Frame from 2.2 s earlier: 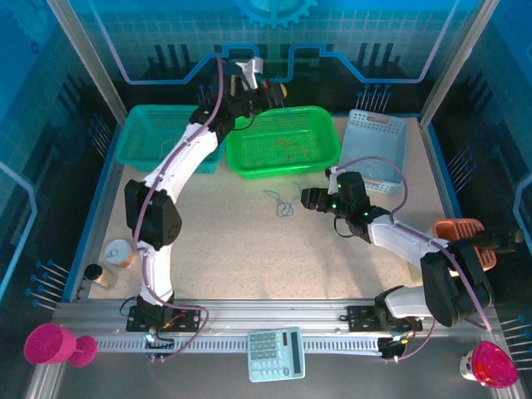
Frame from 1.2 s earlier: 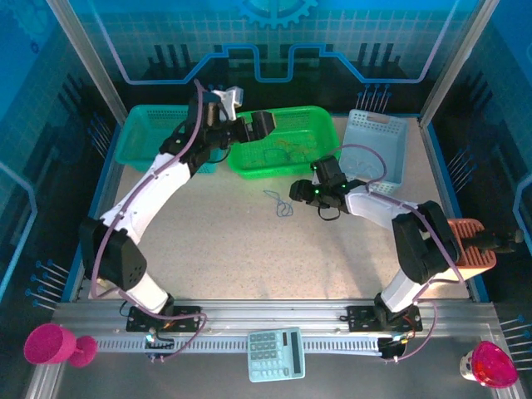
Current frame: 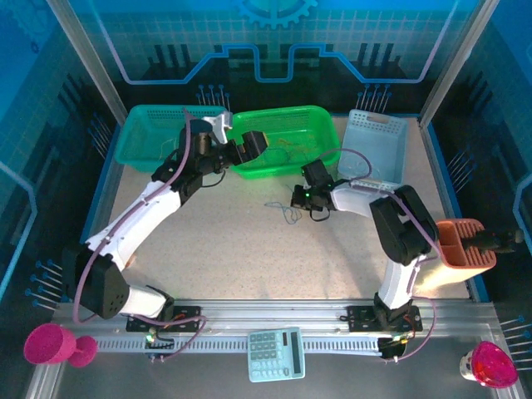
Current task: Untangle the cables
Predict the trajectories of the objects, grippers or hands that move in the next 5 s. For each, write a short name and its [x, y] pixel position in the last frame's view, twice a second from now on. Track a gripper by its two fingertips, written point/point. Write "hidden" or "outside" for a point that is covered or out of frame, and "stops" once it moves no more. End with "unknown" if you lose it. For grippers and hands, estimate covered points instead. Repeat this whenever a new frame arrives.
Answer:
thin blue cable: [288, 209] [285, 205] [283, 202] [284, 189] [286, 176] [286, 165] [281, 157] [276, 150] [274, 149] [274, 151] [281, 157]
robot's left gripper: [246, 148]/[266, 140] [255, 165]/[273, 156] [256, 172]/[274, 163] [263, 168]/[274, 161] [276, 160]/[276, 160] [289, 139]/[289, 139] [287, 116]/[287, 116] [281, 110]/[282, 110] [279, 100]/[279, 100] [279, 101]/[280, 101] [283, 102]/[283, 102]
robot's right gripper: [295, 201]/[296, 202] [287, 188]/[287, 188] [281, 184]/[282, 183] [277, 185]/[278, 185] [276, 182]/[277, 182] [269, 174]/[275, 172] [277, 186]/[277, 186] [275, 190]/[282, 189] [282, 201]/[291, 200] [302, 183]/[314, 181] [292, 176]/[302, 169]

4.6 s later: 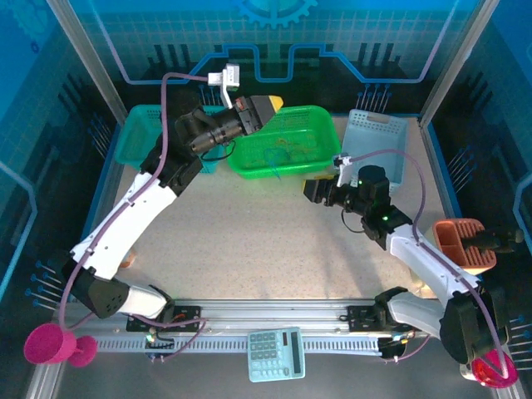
thin blue cable: [274, 151] [283, 158] [283, 160] [285, 163] [285, 160] [284, 154] [279, 152] [271, 151] [262, 149] [258, 157] [257, 160]
robot's left gripper: [280, 101]/[280, 101] [283, 101]/[283, 101] [283, 99]/[283, 99] [283, 99]/[283, 99] [253, 82]/[254, 82] [239, 66]/[239, 66] [257, 36]/[257, 36] [271, 57]/[271, 57] [262, 98]/[281, 91] [244, 101]/[269, 97] [232, 150]/[258, 147]
robot's right gripper: [303, 182]/[315, 179] [287, 176]/[296, 170] [283, 174]/[289, 169] [285, 171]/[286, 170] [300, 189]/[300, 189] [306, 195]/[307, 195] [304, 166]/[304, 166] [294, 140]/[311, 144] [308, 153]/[326, 155] [318, 169]/[339, 169] [319, 174]/[340, 174]

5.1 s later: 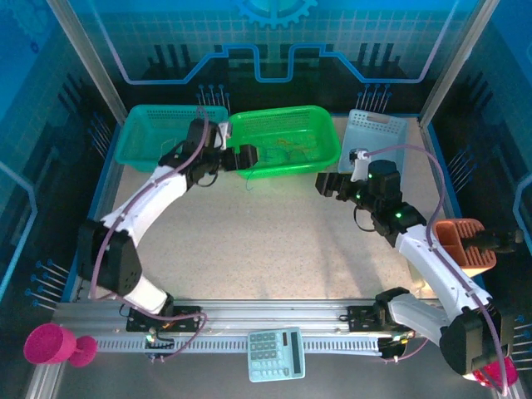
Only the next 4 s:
thin blue cable: [257, 160] [257, 160] [257, 160] [257, 157] [266, 152] stops
robot's left gripper: [229, 159]/[254, 155] [238, 179]/[258, 178] [245, 180]/[255, 180] [252, 171]/[252, 171] [269, 132]/[280, 132] [257, 141]/[283, 142] [206, 149]/[236, 151] [158, 189]/[189, 184] [167, 191]/[196, 189]
robot's right gripper: [319, 175]/[340, 175] [319, 176]/[340, 176] [320, 178]/[342, 177] [321, 178]/[342, 178] [321, 179]/[342, 178] [322, 179]/[344, 178] [333, 178]/[362, 179] [349, 182]/[379, 183] [348, 189]/[377, 187]

